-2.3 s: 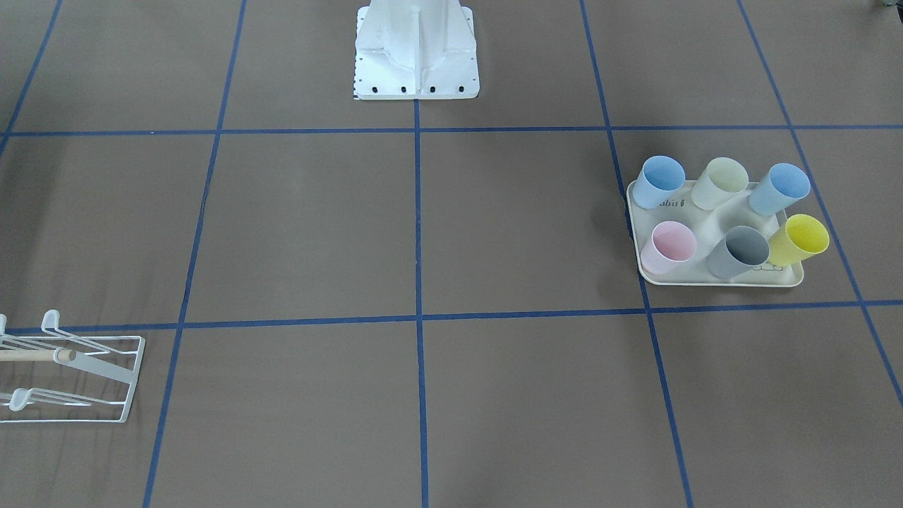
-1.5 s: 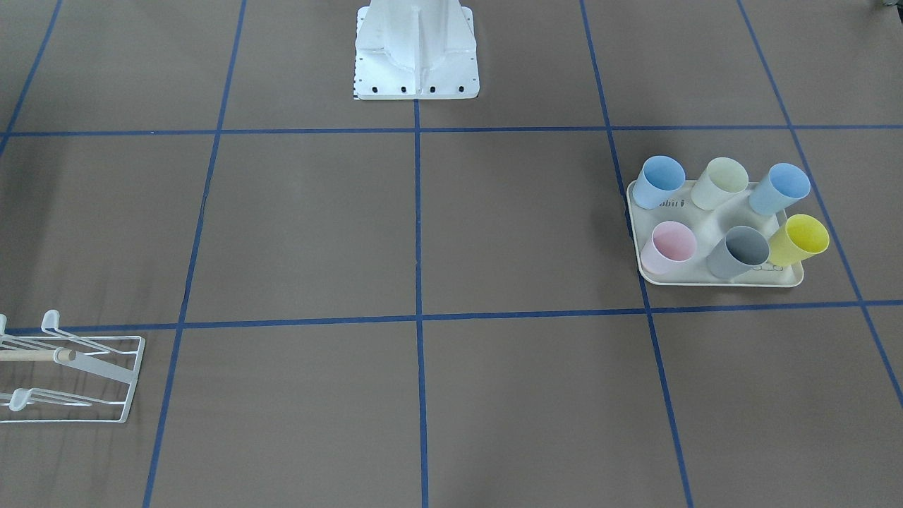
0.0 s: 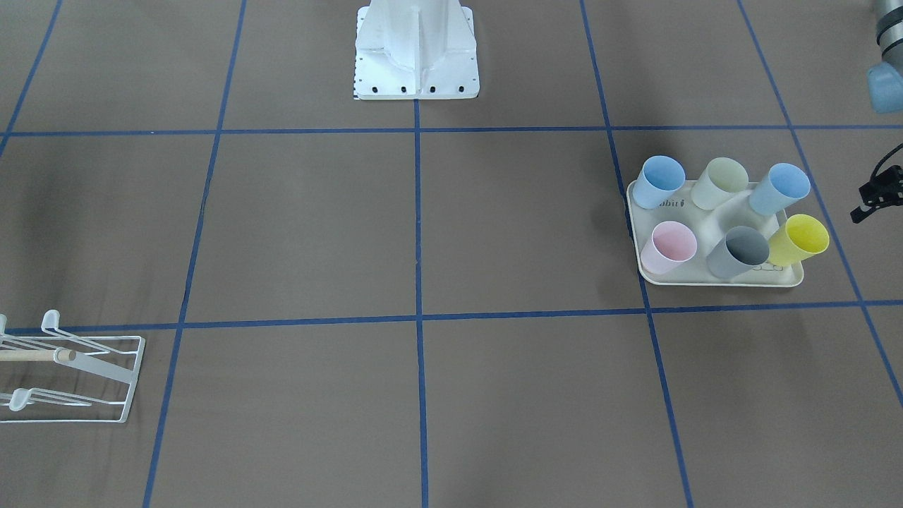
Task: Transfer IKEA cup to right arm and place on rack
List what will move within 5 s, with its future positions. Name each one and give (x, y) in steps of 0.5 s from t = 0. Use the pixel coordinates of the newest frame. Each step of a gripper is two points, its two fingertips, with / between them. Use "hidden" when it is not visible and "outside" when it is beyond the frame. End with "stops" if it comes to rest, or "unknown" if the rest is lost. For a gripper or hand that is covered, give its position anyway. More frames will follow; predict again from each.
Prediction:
yellow cup: (797, 241) (795, 240) (792, 239) (790, 238) (807, 235) (883, 254) hidden hidden (714, 281) (657, 268) (590, 253)
robot's left gripper: outside/(855, 219) (866, 234)/(821, 223) (832, 237)/(795, 226) (811, 237)/(799, 234) (815, 234)/(815, 234) outside outside (884, 284)/(883, 284) (758, 272)/(757, 272) (614, 262)/(614, 262) (580, 245)/(580, 245)
robot's right gripper: outside outside outside outside outside outside (51, 248)/outside (226, 249)/(162, 252) (311, 238)/(256, 244) (365, 224)/(318, 234) (400, 198)/(367, 218)

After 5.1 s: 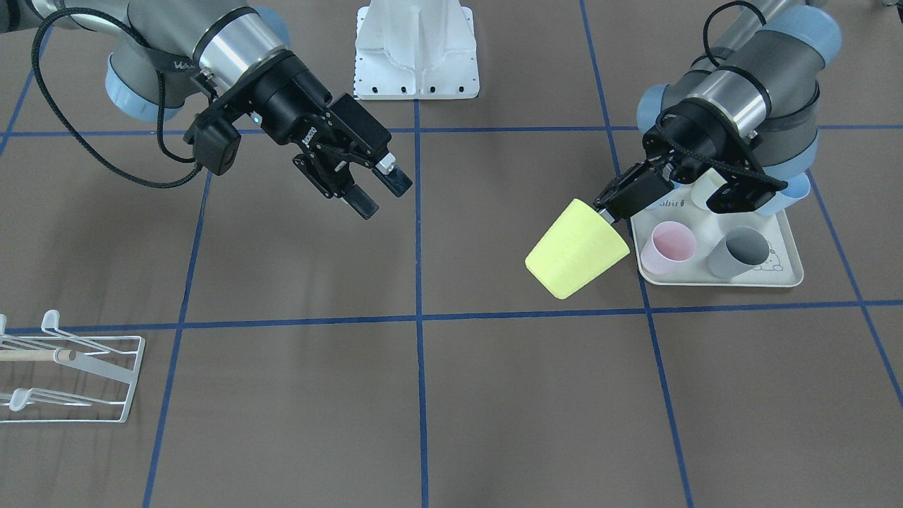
yellow cup: (577, 250) (533, 227) (489, 205) (453, 190) (423, 176) (410, 165) (405, 156) (410, 155) (388, 172) (329, 211) (178, 259)
robot's left gripper: (577, 241)/(577, 241) (524, 215)/(524, 215) (483, 196)/(484, 196) (453, 185)/(454, 185) (425, 169)/(425, 170) (409, 159)/(409, 159) (405, 153)/(406, 153) (399, 149)/(410, 150) (404, 146)/(428, 147) (407, 148)/(432, 146) (425, 164)/(450, 154)
robot's right gripper: (404, 192)/(372, 214) (412, 164)/(391, 197) (409, 157)/(393, 193) (408, 161)/(393, 196) (408, 162)/(393, 197) (410, 163)/(394, 197) (410, 166)/(395, 199) (415, 178)/(403, 201) (412, 182)/(400, 206) (329, 236)/(324, 256) (154, 328)/(154, 338)

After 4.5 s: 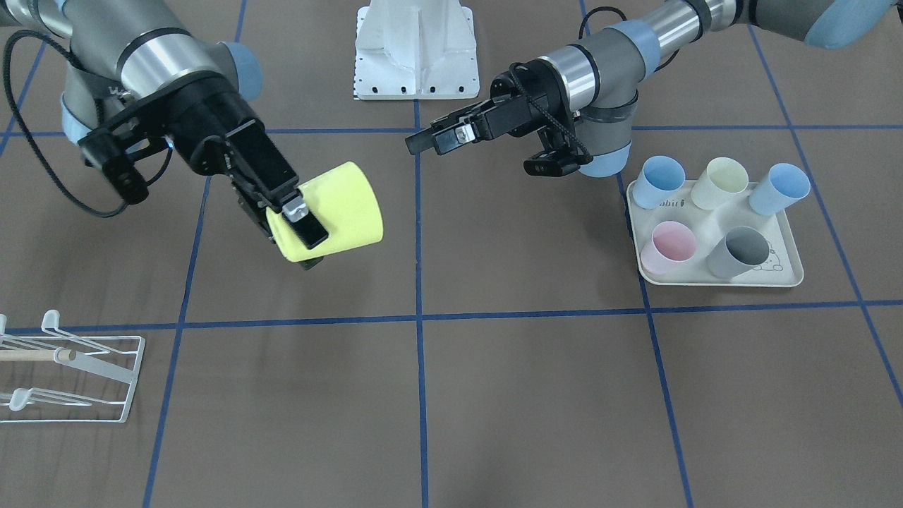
yellow cup: (327, 212) (174, 260) (21, 309) hidden hidden hidden hidden hidden hidden hidden hidden
robot's left gripper: (408, 148)/(432, 146) (425, 164)/(451, 154) (430, 178)/(442, 156) (434, 178)/(442, 155) (472, 172)/(459, 139) (589, 170)/(564, 136) (687, 183)/(656, 149) (695, 184)/(664, 152) stops
robot's right gripper: (326, 238)/(321, 258) (149, 330)/(149, 339) outside outside outside outside outside outside outside outside outside

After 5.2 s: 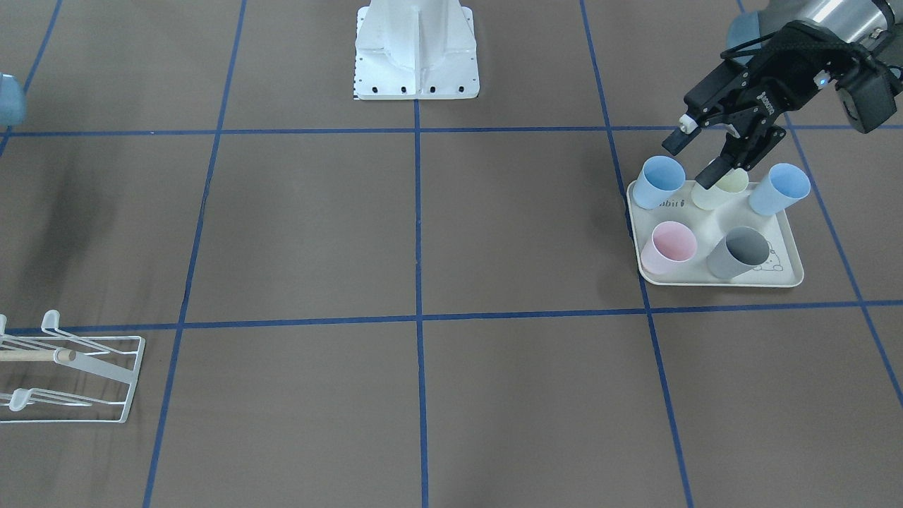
robot's left gripper: (697, 185)/(667, 154) (700, 186)/(669, 156) (701, 187)/(670, 157) (701, 187)/(671, 157) (702, 187)/(672, 157) (702, 185)/(672, 155) (702, 184)/(672, 154) (703, 184)/(673, 154) (703, 184)/(673, 154) (702, 183)/(672, 153) (755, 184)/(720, 153)

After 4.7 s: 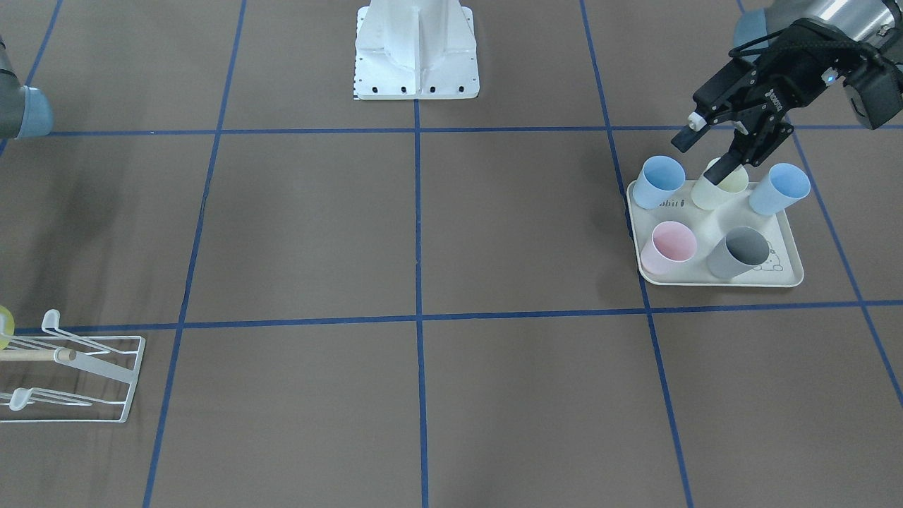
grey cup: (738, 253) (738, 253) (738, 253) (738, 253) (738, 253) (738, 253) (738, 253) (738, 253) (737, 251) (761, 253) (805, 258)
robot's left gripper: (707, 182)/(677, 151) (780, 188)/(738, 160) (825, 204)/(768, 187) (834, 222)/(777, 208) (809, 250)/(754, 239) (786, 252)/(737, 241) (776, 250)/(739, 242) (775, 252)/(742, 245) (771, 253)/(745, 247) (764, 247)/(763, 247) (849, 235)/(847, 235)
robot's right gripper: outside outside (38, 249)/outside (118, 249)/(59, 270) (198, 237)/(142, 261) (226, 234)/(171, 259) (229, 233)/(175, 258) stops

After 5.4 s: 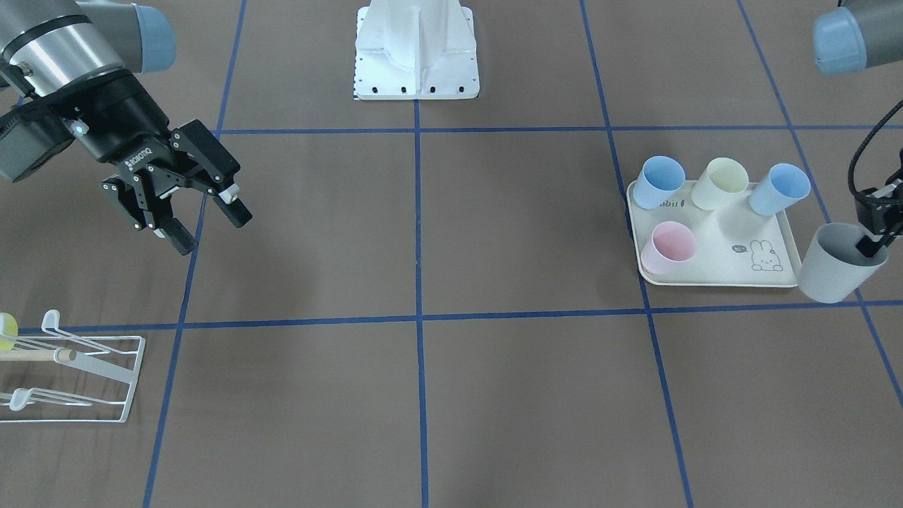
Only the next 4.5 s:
grey cup: (840, 262) (767, 272) (684, 238) (601, 203) (542, 174) (489, 148) (451, 139) (427, 133) (411, 128) (399, 124)
robot's left gripper: (866, 252)/(864, 252) (787, 260)/(786, 261) (689, 230)/(689, 230) (595, 198)/(595, 198) (551, 161)/(553, 161) (485, 144)/(486, 144) (443, 132)/(444, 132) (423, 124)/(424, 124) (402, 119)/(403, 119) (399, 119)/(400, 119)
robot's right gripper: (246, 223)/(196, 249) (293, 205)/(252, 231) (366, 170)/(333, 204) (388, 134)/(366, 176) (395, 123)/(375, 167) (401, 130)/(380, 171) (406, 128)/(384, 170) (408, 127)/(386, 169) stops

